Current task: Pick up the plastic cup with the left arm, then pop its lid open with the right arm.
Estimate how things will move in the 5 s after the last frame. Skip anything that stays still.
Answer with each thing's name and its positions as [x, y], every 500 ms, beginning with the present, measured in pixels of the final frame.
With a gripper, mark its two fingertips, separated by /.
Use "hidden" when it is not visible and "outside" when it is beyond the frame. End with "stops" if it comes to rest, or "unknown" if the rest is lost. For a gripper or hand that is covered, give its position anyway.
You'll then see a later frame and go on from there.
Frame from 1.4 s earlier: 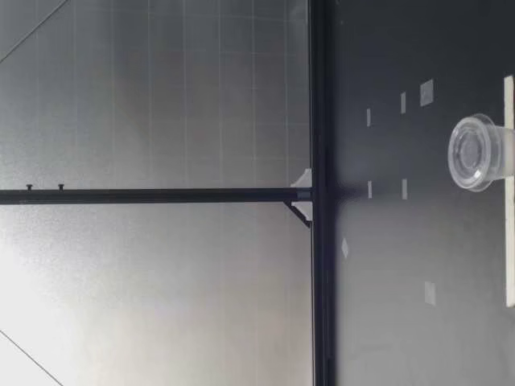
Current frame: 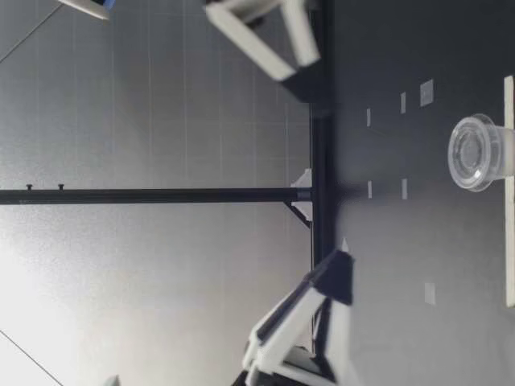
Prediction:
clear plastic cup: [488, 153] [488, 153] [488, 153] [488, 153] [487, 152] [487, 153] [489, 161] [489, 166] [401, 170] [259, 179] [218, 180]
clear plastic lid: [473, 153] [473, 153] [473, 153] [473, 153] [473, 152] [474, 150] [481, 148] [483, 146] [392, 156] [241, 174] [192, 185]
left gripper: [348, 254]/[338, 250] [420, 236]/[400, 233] [484, 217]/[454, 216] [511, 197]/[477, 198] [513, 181]/[492, 185] [513, 165]/[485, 174] [513, 164]/[485, 173] [513, 162]/[482, 172] [429, 165]/[404, 172] [283, 169]/[277, 172] [239, 161]/[238, 166]
right gripper: [327, 108]/[322, 111] [378, 123]/[373, 127] [422, 135]/[417, 139] [438, 135]/[430, 138] [452, 141]/[444, 144] [474, 132]/[466, 136] [480, 118]/[473, 122] [478, 110]/[471, 114] [377, 96]/[370, 99] [238, 74]/[232, 76] outside

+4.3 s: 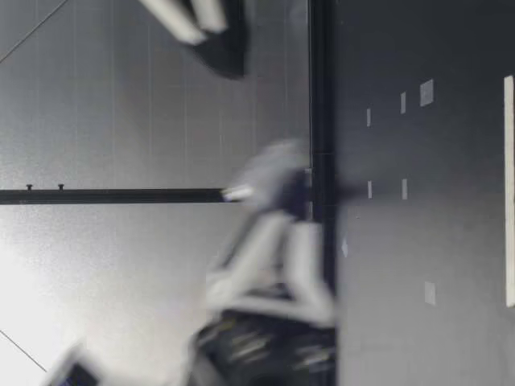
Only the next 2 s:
clear plastic cup: [275, 179] [234, 179] [193, 180] [195, 175] [200, 172]
clear plastic lid: [261, 170] [212, 181] [163, 191] hidden hidden
left gripper: [301, 172]/[293, 174] [257, 164]/[253, 168] [212, 157]/[214, 163] [220, 152]/[220, 159] [225, 149]/[225, 156]
right gripper: [238, 74]/[232, 76] outside outside [51, 3]/[56, 5] [95, 18]/[99, 20]

